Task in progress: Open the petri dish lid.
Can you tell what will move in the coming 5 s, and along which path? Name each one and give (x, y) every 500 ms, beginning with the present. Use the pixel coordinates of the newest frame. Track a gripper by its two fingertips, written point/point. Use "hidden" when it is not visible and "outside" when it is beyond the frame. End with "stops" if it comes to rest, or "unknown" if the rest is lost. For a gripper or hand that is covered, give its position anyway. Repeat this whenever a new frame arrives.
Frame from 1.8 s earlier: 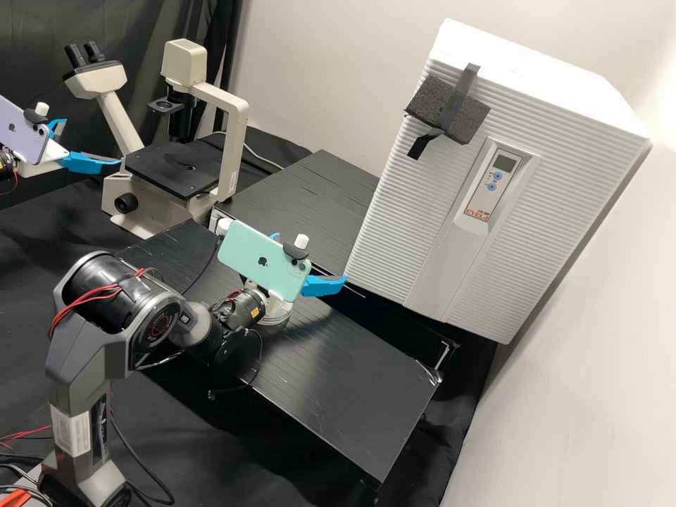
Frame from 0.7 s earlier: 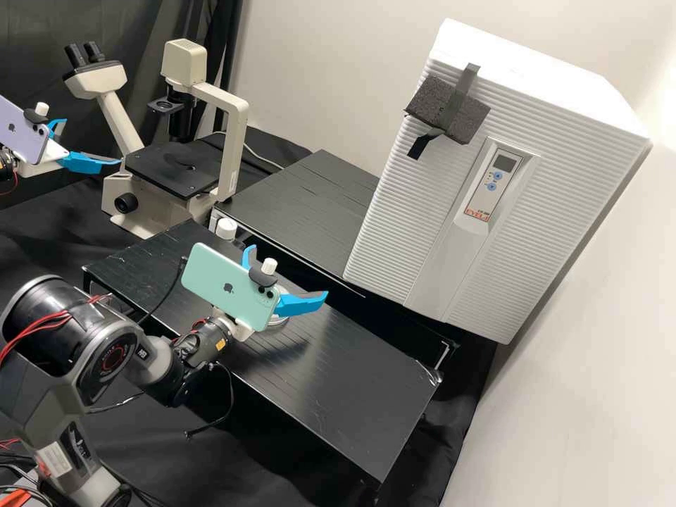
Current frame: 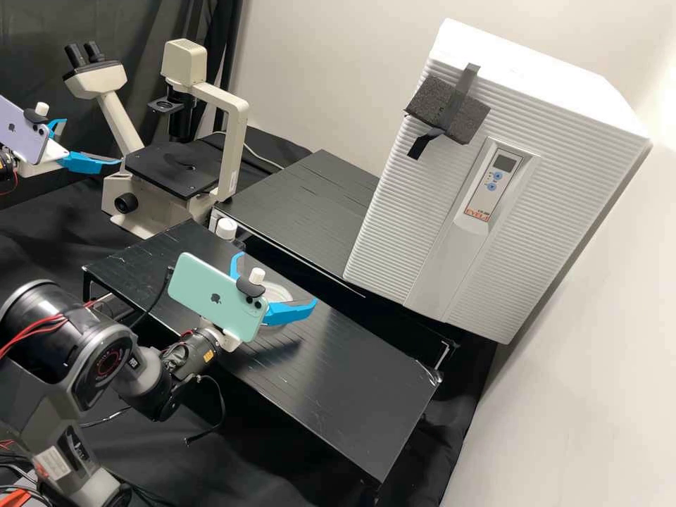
robot's right gripper: (312, 308)/(236, 259) (306, 307)/(229, 260) (302, 308)/(225, 264) (303, 309)/(226, 265) (298, 300)/(242, 269) (299, 300)/(244, 268) (302, 303)/(248, 270) (310, 309)/(235, 265) stops

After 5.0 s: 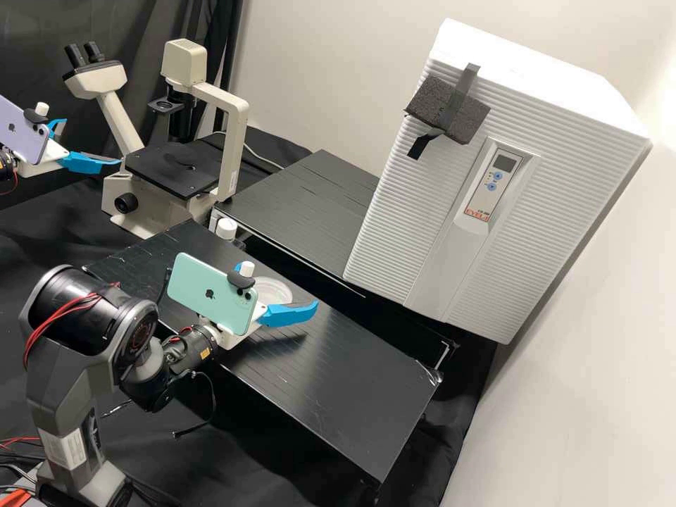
robot's right gripper: (312, 309)/(239, 267) (312, 310)/(239, 268) (312, 309)/(238, 268) (311, 311)/(238, 270) (305, 302)/(252, 272) (304, 301)/(250, 272) (303, 300)/(249, 271) (309, 309)/(235, 269) (310, 308)/(236, 262) (306, 308)/(230, 264) (305, 314)/(230, 271)

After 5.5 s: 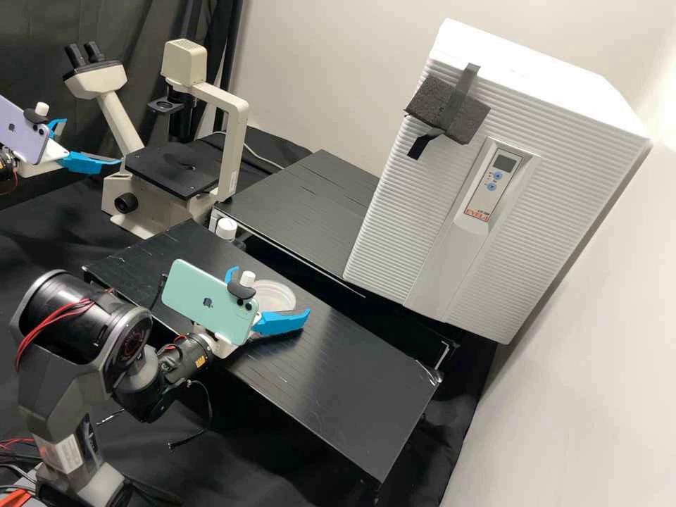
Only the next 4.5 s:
clear petri dish lid: (269, 299) (269, 299) (269, 298) (272, 296) (277, 295) (287, 301) (300, 317) (309, 327) (315, 334) (321, 341)
robot's right gripper: (302, 311)/(241, 273) (300, 305)/(247, 272) (300, 307)/(247, 274) (302, 305)/(248, 272) (304, 301)/(250, 265) (322, 321)/(271, 279) (330, 335)/(283, 289) (341, 353)/(298, 303) (348, 361)/(306, 309) (354, 378)/(297, 306)

